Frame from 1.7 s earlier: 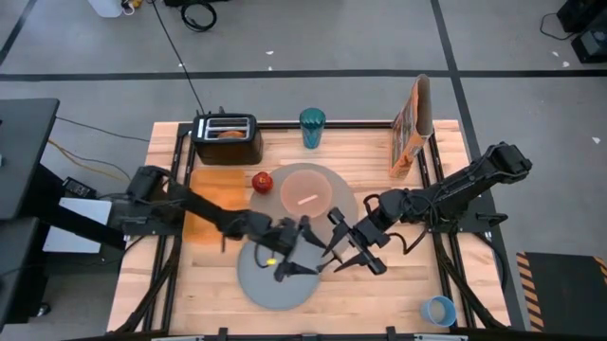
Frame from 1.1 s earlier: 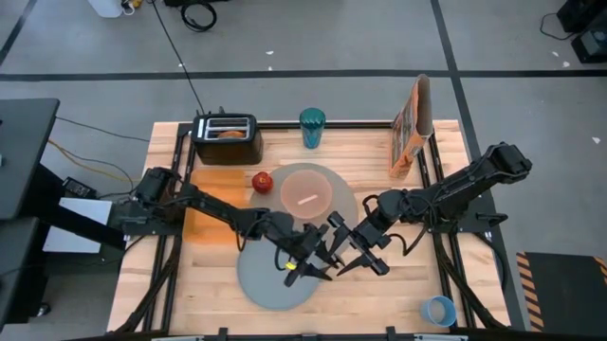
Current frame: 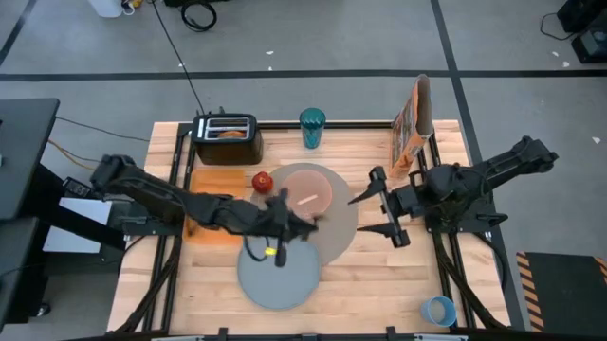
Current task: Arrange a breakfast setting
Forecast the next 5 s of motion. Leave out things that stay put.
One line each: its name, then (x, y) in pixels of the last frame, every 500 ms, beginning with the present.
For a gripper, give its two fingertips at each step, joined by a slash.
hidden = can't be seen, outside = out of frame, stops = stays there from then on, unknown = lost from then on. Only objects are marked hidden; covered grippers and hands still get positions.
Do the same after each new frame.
metal spoon: (316, 224) (317, 206) (318, 206) (318, 208) (325, 203) (325, 188) (353, 188) (352, 198) (343, 205) stops
robot's left gripper: (319, 225)/(319, 225) (321, 202)/(321, 203) (324, 206)/(325, 206) (325, 206)/(325, 207) (312, 189)/(317, 211) (252, 168)/(262, 189) (250, 177)/(260, 196) (252, 179)/(261, 199) (249, 191)/(257, 211) (246, 205)/(250, 227) (245, 207)/(250, 229)
robot's right gripper: (357, 230)/(349, 205) (325, 234)/(323, 217) (317, 226)/(316, 219) (316, 222)/(316, 222) (322, 219)/(322, 218) (333, 219)/(333, 219) (353, 219)/(353, 219) (352, 231)/(353, 231) (343, 236)/(344, 236) stops

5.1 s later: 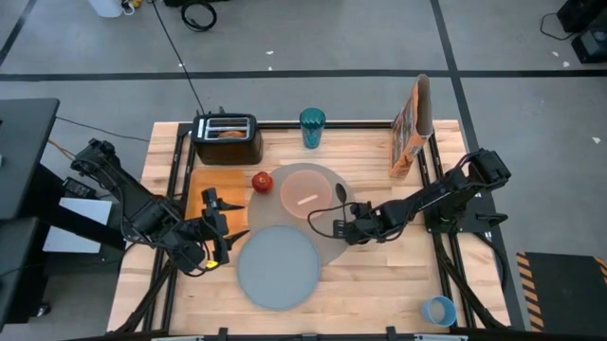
robot's left gripper: (245, 207)/(250, 229) (245, 207)/(250, 229) (246, 204)/(251, 225) (248, 215)/(252, 236) (260, 231)/(260, 253) (260, 230)/(261, 251) stops
robot's right gripper: (345, 236)/(347, 236) (347, 237)/(352, 237) (348, 235)/(353, 235) (344, 266)/(346, 266) (362, 339)/(362, 339) (421, 330)/(428, 327) (431, 320)/(442, 316) (429, 321)/(439, 317) (428, 317)/(431, 315) (408, 292)/(408, 291) (375, 229)/(375, 229)

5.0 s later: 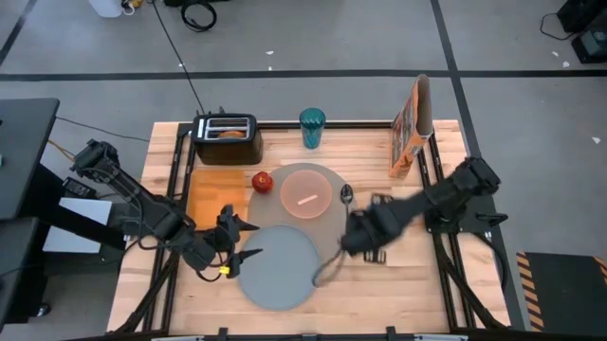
robot's left gripper: (260, 229)/(263, 249) (257, 237)/(258, 258) (258, 231)/(260, 253) (260, 226)/(263, 247) (260, 226)/(263, 247) (260, 226)/(263, 247) (260, 226)/(263, 247) (260, 226)/(263, 247) (260, 226)/(263, 247) (261, 228)/(263, 249) (262, 172)/(268, 191)
robot's right gripper: (375, 229)/(375, 229) (348, 175)/(348, 175) (347, 165)/(347, 165) (343, 165)/(343, 164) (341, 166)/(340, 163) (341, 164)/(341, 160) (340, 166)/(339, 162) (340, 166)/(340, 162) (341, 164)/(341, 160) (337, 181)/(337, 176) (328, 245)/(326, 239)

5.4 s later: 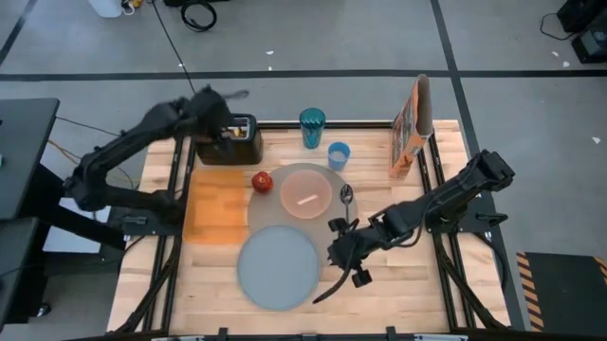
bagel half: (231, 136) (231, 136) (231, 136) (231, 137) (231, 137) (231, 137) (227, 130) (238, 151) (253, 191) (266, 240) (274, 271)
robot's left gripper: (223, 126)/(232, 141) (221, 129)/(223, 141) (228, 125)/(228, 135) (231, 130)/(230, 138) (231, 136)/(231, 137) (229, 135)/(229, 136) (221, 123)/(221, 124) (230, 137)/(231, 138) (242, 181)/(242, 182) (256, 227)/(256, 229) (267, 267)/(266, 268)
robot's right gripper: (331, 264)/(329, 259) (325, 251)/(323, 246) (324, 248)/(322, 243) (324, 247)/(322, 243) (323, 243)/(321, 239) (323, 243)/(321, 239) (317, 231)/(316, 226) (312, 214)/(312, 209) (313, 219)/(313, 215) (321, 253)/(320, 248) (325, 273)/(324, 268)

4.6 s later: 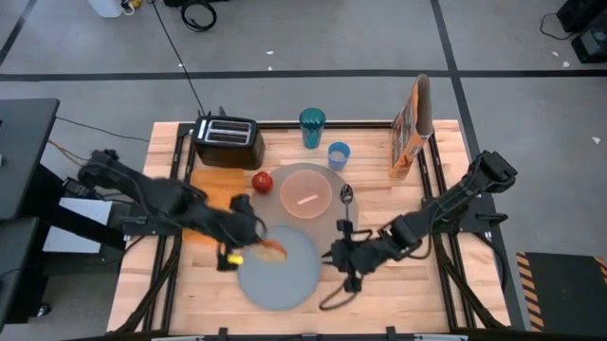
bagel half: (268, 250) (275, 276) (274, 275) (275, 270) stops
robot's left gripper: (260, 239)/(260, 241) (269, 268)/(269, 269) (275, 261)/(275, 263) (276, 258)/(275, 259) (275, 247)/(274, 253) (268, 233)/(268, 239) (287, 261)/(283, 269) (274, 251)/(272, 259) stops
robot's right gripper: (323, 261)/(323, 256) (324, 271)/(323, 265) (324, 272)/(323, 267) (329, 281)/(328, 276) (331, 283)/(329, 278) (328, 279)/(327, 273) (332, 283)/(329, 273) (323, 220)/(328, 203) (359, 156)/(375, 142) (405, 104)/(431, 102) (408, 117)/(433, 118)

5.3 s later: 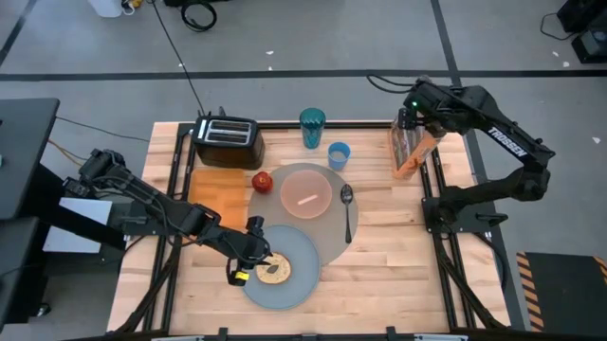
orange cereal box: (414, 130) (413, 130) (412, 130) (410, 129) (404, 138) (392, 162) (381, 178) (368, 178) (354, 190) (350, 190) (353, 194)
robot's left gripper: (272, 257)/(271, 264) (275, 253)/(273, 260) (277, 253)/(275, 261) (280, 254)/(278, 262) (288, 244)/(286, 252) (292, 233)/(291, 241) (299, 229)/(298, 243) (306, 226)/(305, 239) (312, 212)/(313, 232) (310, 197)/(312, 216) (317, 195)/(319, 214)
robot's right gripper: (411, 122)/(436, 123) (417, 115)/(441, 113) (423, 133)/(446, 128) (414, 144)/(433, 141) (423, 140)/(425, 139) (417, 160)/(418, 160) (411, 176)/(411, 176) (397, 181)/(397, 181) (384, 188)/(384, 188) stops

